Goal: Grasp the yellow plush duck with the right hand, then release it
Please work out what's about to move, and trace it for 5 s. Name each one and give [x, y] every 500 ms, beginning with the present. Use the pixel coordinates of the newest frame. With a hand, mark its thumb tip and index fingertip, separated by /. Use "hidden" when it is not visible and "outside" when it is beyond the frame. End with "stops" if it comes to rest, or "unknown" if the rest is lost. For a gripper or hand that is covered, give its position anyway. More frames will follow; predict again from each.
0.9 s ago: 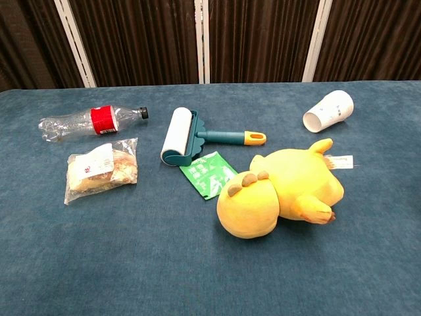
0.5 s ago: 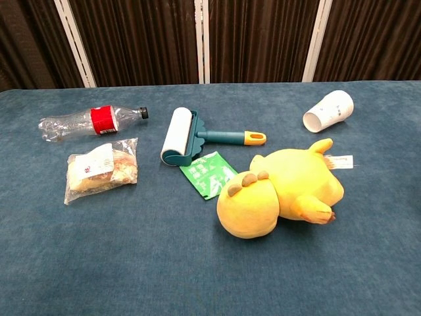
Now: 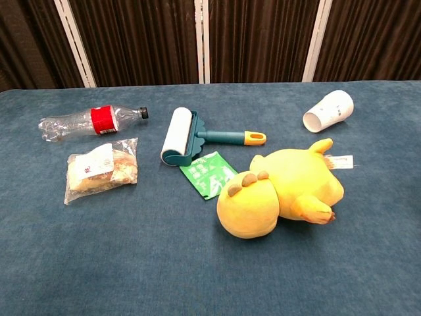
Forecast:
yellow plush duck: [280, 190] [280, 190] [280, 190] [280, 190] [280, 190] [282, 192] [289, 183] [289, 188] [288, 193] [286, 191] [289, 182]
right robot hand: outside [415, 139]/[396, 98] [380, 143]/[323, 109] [335, 174]/[282, 145] [314, 184]/[264, 157] [301, 190]/[252, 165] [314, 180]/[263, 155] [317, 187]/[265, 159] [308, 200]/[257, 170] [305, 202]/[255, 169] [310, 185]/[265, 155]

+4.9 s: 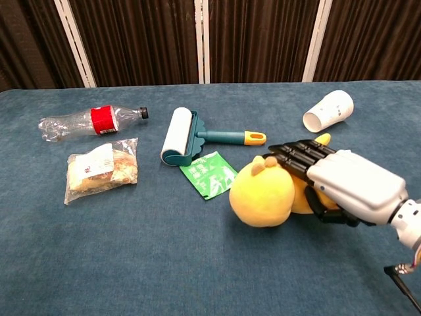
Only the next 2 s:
yellow plush duck: [287, 182] [297, 182] [294, 192] [296, 192] [298, 192]
right robot hand: [308, 188]/[262, 157] [320, 175]/[276, 148] [320, 200]/[268, 170] [372, 195]/[325, 131] [412, 192]/[371, 99]

